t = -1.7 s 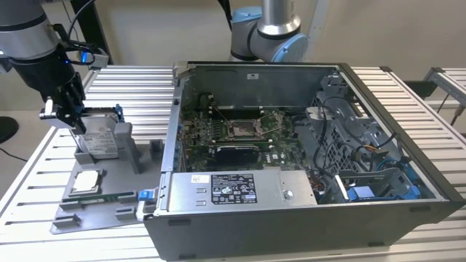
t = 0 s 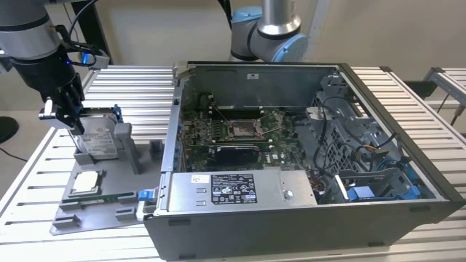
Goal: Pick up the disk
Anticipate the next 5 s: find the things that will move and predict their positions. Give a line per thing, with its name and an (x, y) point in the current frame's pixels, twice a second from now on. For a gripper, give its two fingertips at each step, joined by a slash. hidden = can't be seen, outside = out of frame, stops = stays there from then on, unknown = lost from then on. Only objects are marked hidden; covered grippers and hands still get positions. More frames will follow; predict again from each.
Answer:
hard disk in blue caddy: (99, 133) (99, 132) (97, 131) (95, 128) (92, 123) (89, 118) (85, 113) (82, 105) (79, 98) (76, 90) (73, 83)
gripper: (82, 128)/(82, 128) (81, 128)/(81, 128) (80, 126)/(80, 126) (78, 124)/(78, 124) (75, 119)/(75, 119) (71, 113)/(71, 113) (69, 109)/(69, 109) (67, 103)/(67, 103) (62, 95)/(62, 95) (57, 85)/(57, 85) (52, 75)/(52, 75)

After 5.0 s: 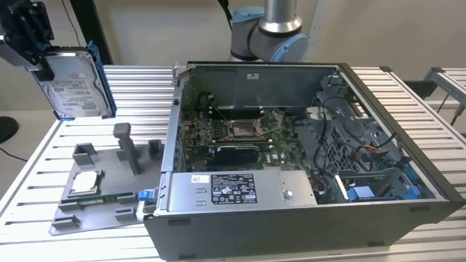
hard disk in blue caddy: (73, 83) (69, 74) (65, 64) (61, 55) (58, 45) (58, 41) (64, 41) (76, 41) (89, 42) (103, 42) (115, 42)
gripper: (52, 75)/(52, 75) (45, 63)/(45, 63) (38, 50)/(38, 50) (30, 37)/(30, 37) (26, 29)/(26, 29) (27, 29)/(27, 29) (36, 29)/(36, 29) (50, 29)/(50, 29) (66, 30)/(66, 30) (79, 30)/(79, 30) (93, 30)/(93, 30)

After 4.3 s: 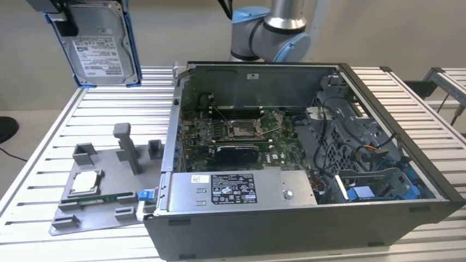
hard disk in blue caddy: (98, 42) (110, 42) (123, 42) (136, 42) (149, 42) (163, 42) (178, 42) (192, 42) (205, 42) (220, 43) (229, 43)
gripper: (75, 30)/(75, 30) (87, 30)/(87, 30) (103, 30)/(103, 30) (117, 30)/(117, 30) (130, 30)/(130, 30) (148, 30)/(148, 30) (162, 30)/(162, 30) (177, 30)/(177, 30) (191, 30)/(191, 30) (205, 30)/(205, 30) (217, 30)/(217, 30)

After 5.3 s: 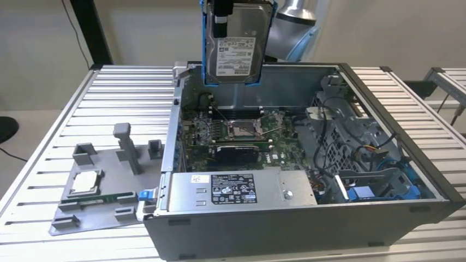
hard disk in blue caddy: (235, 43) (245, 43) (254, 43) (260, 45) (264, 47) (267, 51) (271, 55) (274, 58) (276, 61) (277, 62) (281, 63)
gripper: (222, 30)/(222, 30) (231, 31)/(231, 31) (242, 32)/(242, 32) (249, 33)/(249, 33) (253, 36)/(253, 36) (256, 39)/(256, 39) (259, 43)/(259, 43) (262, 46)/(262, 46) (264, 48)/(264, 48) stops

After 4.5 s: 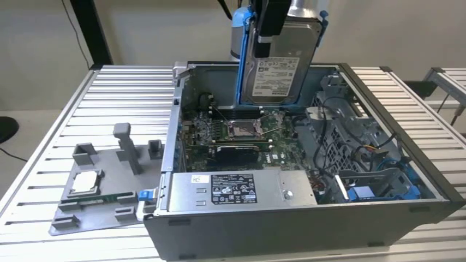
hard disk in blue caddy: (277, 62) (281, 63) (284, 64) (289, 64) (294, 66) (302, 68) (311, 70) (320, 73) (328, 76) (331, 79) (336, 82)
gripper: (264, 49)/(264, 49) (267, 50)/(267, 50) (273, 51)/(273, 51) (277, 52)/(277, 52) (281, 53)/(281, 53) (289, 56)/(289, 56) (299, 58)/(299, 58) (308, 60)/(308, 60) (316, 63)/(316, 63) (319, 67)/(319, 67) (324, 70)/(324, 70)

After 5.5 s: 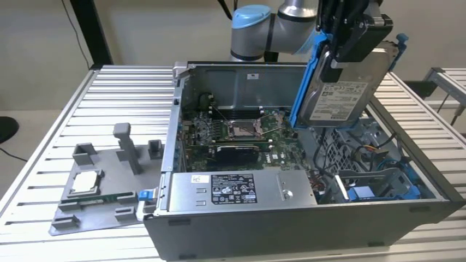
hard disk in blue caddy: (342, 84) (349, 90) (355, 97) (361, 103) (368, 109) (375, 113) (383, 116) (391, 119) (400, 121) (407, 123) (411, 124)
gripper: (330, 72)/(330, 72) (338, 75)/(338, 75) (343, 80)/(343, 80) (349, 89)/(349, 89) (355, 97)/(355, 97) (360, 103)/(360, 103) (369, 106)/(369, 106) (378, 107)/(378, 107) (386, 109)/(386, 109) (393, 111)/(393, 111) (400, 114)/(400, 114)

